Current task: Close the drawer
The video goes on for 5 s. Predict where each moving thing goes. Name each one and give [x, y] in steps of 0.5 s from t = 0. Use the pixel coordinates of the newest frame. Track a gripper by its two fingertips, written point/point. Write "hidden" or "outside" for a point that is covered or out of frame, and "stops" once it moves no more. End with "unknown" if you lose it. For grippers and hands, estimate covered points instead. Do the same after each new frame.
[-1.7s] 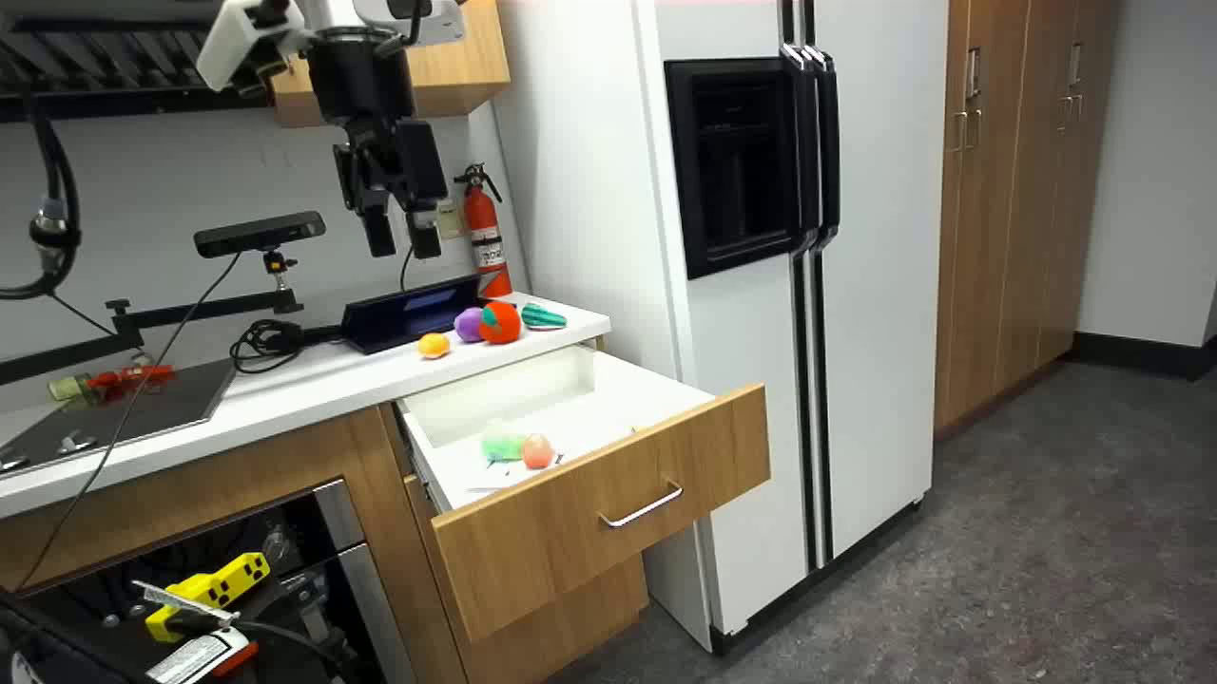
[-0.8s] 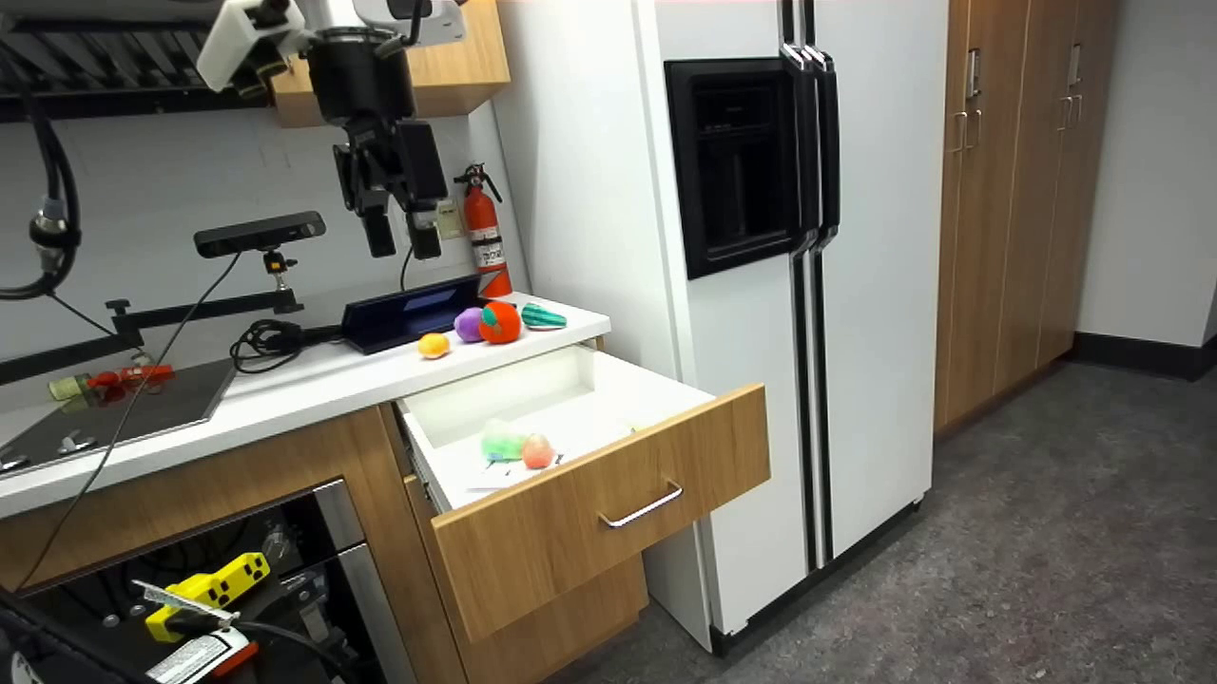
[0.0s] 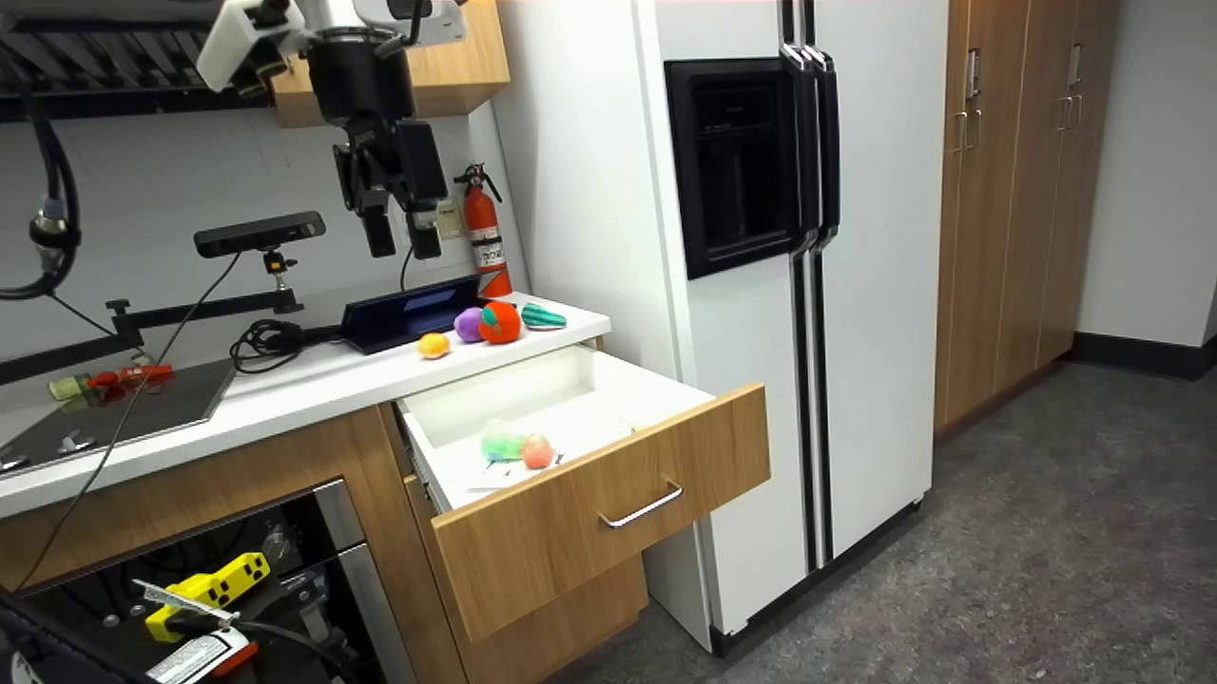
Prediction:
gripper: [428, 255]/[388, 255] [428, 255]/[388, 255] [467, 272]/[425, 271] [518, 317]/[473, 311] [525, 323]/[480, 316] [586, 351]/[539, 340] [647, 385]/[597, 370] [700, 431]/[647, 411] [731, 468]/[677, 445] [738, 487]/[684, 462] [739, 485]/[685, 461]

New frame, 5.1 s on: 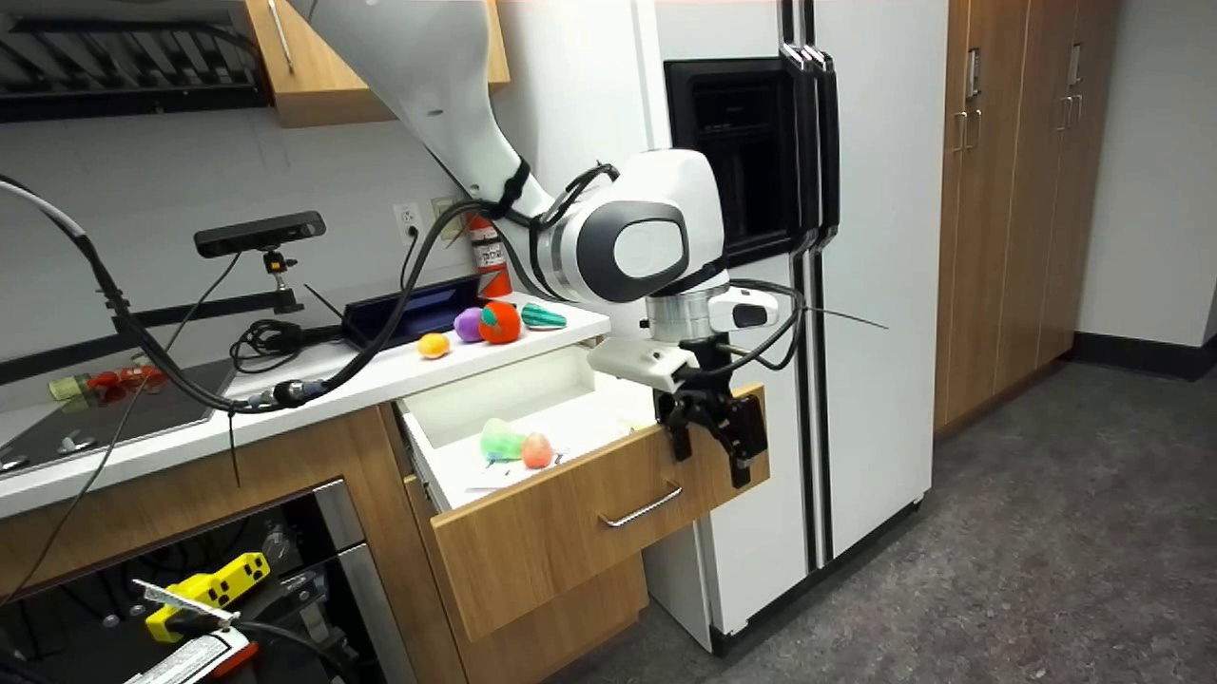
wooden drawer with metal handle: [586, 477] [586, 477] [579, 472] [573, 467] [558, 456] [540, 440] [527, 429] [519, 421] [513, 416] [509, 412] [504, 406]
light green plush toy: [502, 441] [502, 441] [499, 438] [495, 434] [488, 426] [474, 415] [464, 406] hidden hidden hidden hidden
peach-colored toy fruit: [536, 452] [536, 452] [532, 448] [528, 444] [519, 435] [504, 421] [492, 411] hidden hidden hidden hidden
gripper: [739, 485]/[685, 461] [739, 485]/[685, 461] [728, 470]/[693, 456] [693, 448]/[691, 447] [666, 433]/[666, 433] [636, 414]/[635, 414] [612, 401]/[611, 401] [590, 435]/[590, 435] [583, 460]/[582, 460] [576, 450]/[575, 449] [565, 434]/[564, 433]

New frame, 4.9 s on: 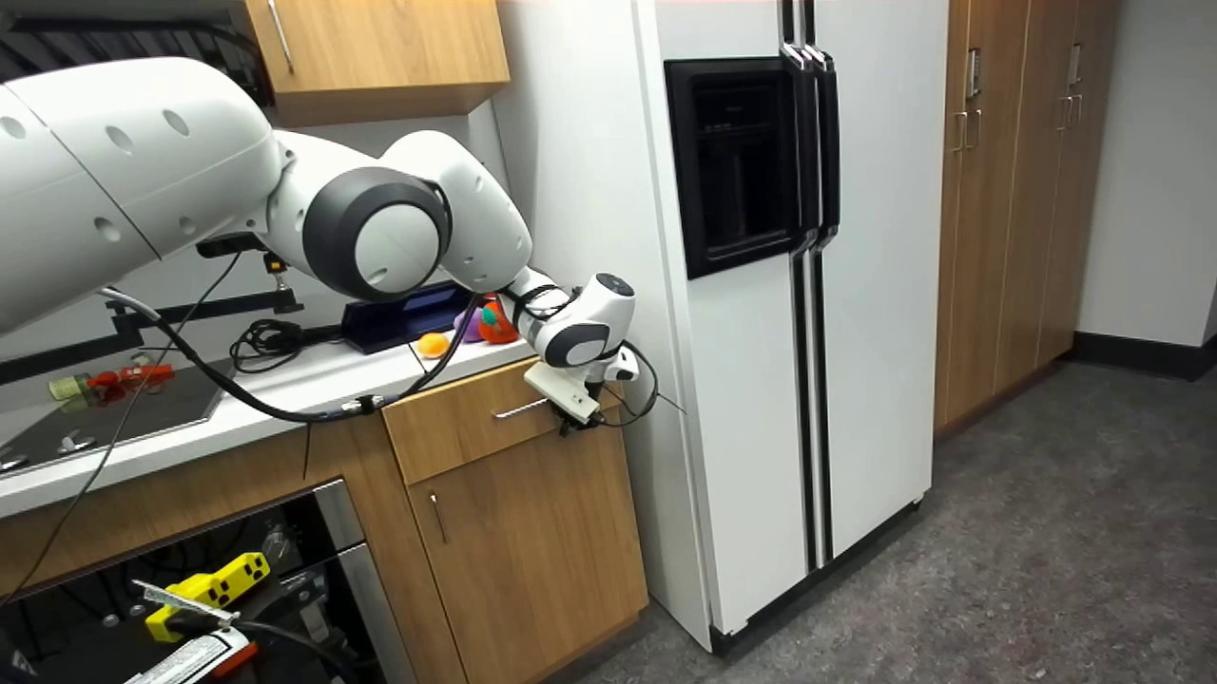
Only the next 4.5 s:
gripper: [566, 435]/[565, 435] [561, 429]/[561, 429] [577, 439]/[577, 439] [611, 441]/[611, 440] [606, 432]/[606, 432] [575, 405]/[575, 405] [522, 380]/[521, 380] [497, 369]/[496, 369] [508, 372]/[489, 372] [524, 366]/[472, 366]

